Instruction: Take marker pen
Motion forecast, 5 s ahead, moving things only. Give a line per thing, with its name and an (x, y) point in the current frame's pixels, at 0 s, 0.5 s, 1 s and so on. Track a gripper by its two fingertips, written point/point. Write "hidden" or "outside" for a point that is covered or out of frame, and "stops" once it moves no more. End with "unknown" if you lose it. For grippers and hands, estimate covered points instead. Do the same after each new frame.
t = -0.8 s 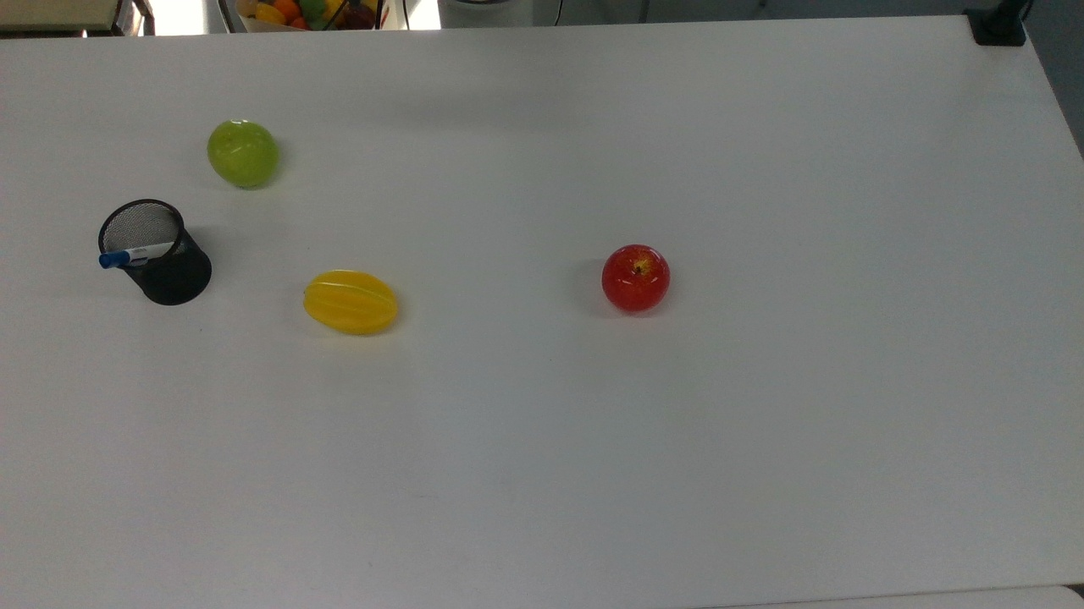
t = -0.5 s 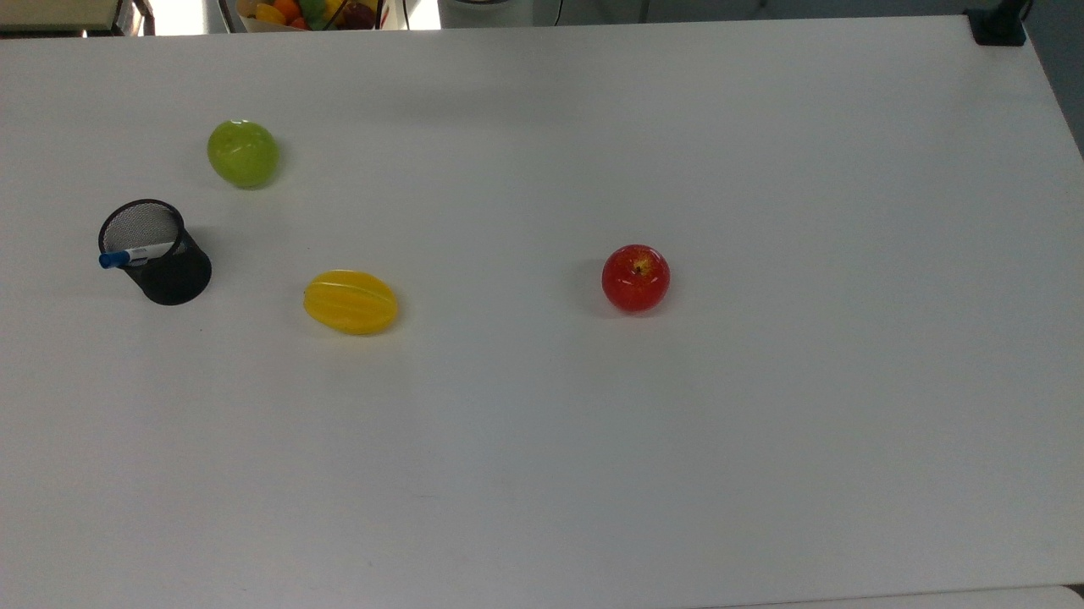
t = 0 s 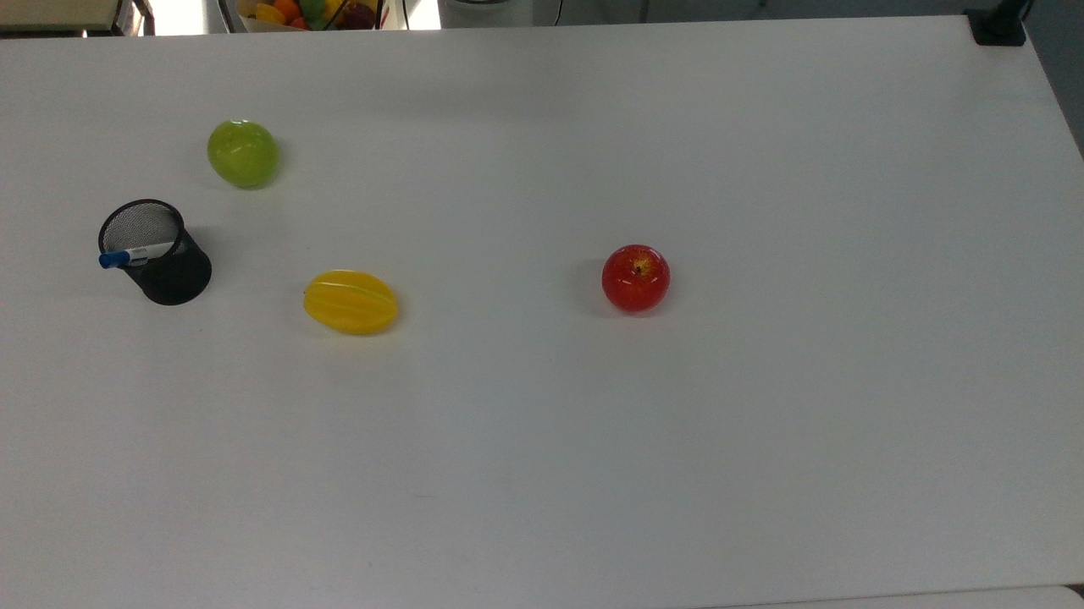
gripper: outside outside outside (197, 28)/(282, 42) (110, 72)/(187, 95) (52, 118)/(122, 150) (44, 174)/(114, 204) (53, 197)/(119, 223) (76, 235)/(129, 257) (86, 245)/(116, 257) (93, 249)/(105, 255)

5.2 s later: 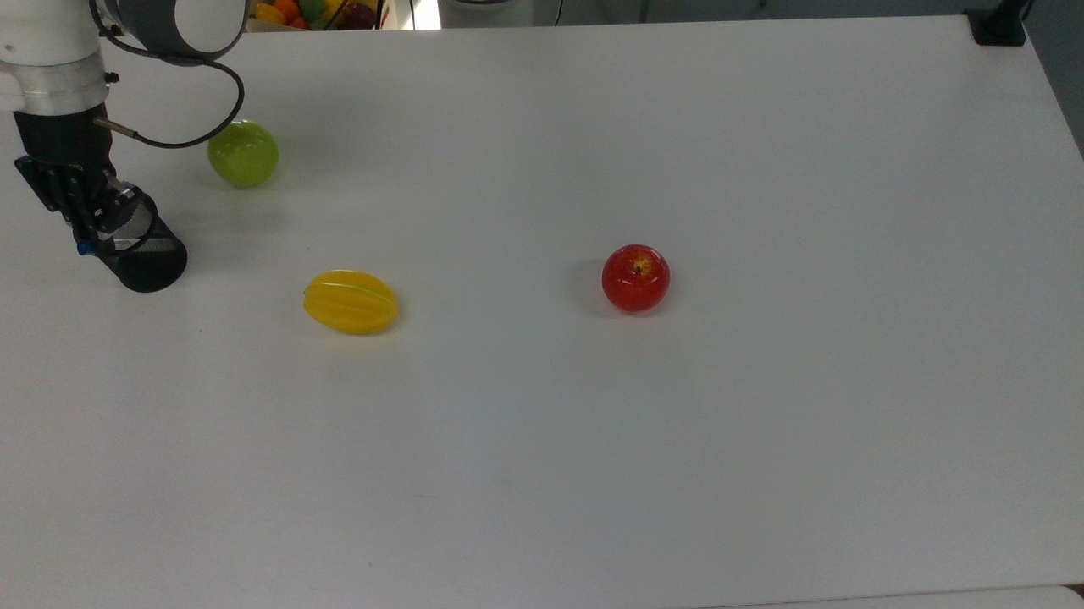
white marker pen with blue cap: (127, 244) (102, 228) (94, 174) (198, 106) (285, 92) (355, 93) (395, 122) (416, 151) (429, 169) (428, 178) (423, 182)
gripper: (92, 250)/(104, 255) (55, 231)/(67, 236) (29, 172)/(43, 177) (166, 102)/(180, 103) (284, 92)/(299, 91) (344, 121)/(359, 121) (382, 152)/(396, 152) (404, 181)/(417, 181) (417, 202)/(430, 202) (406, 205)/(437, 206) (378, 197)/(446, 204)

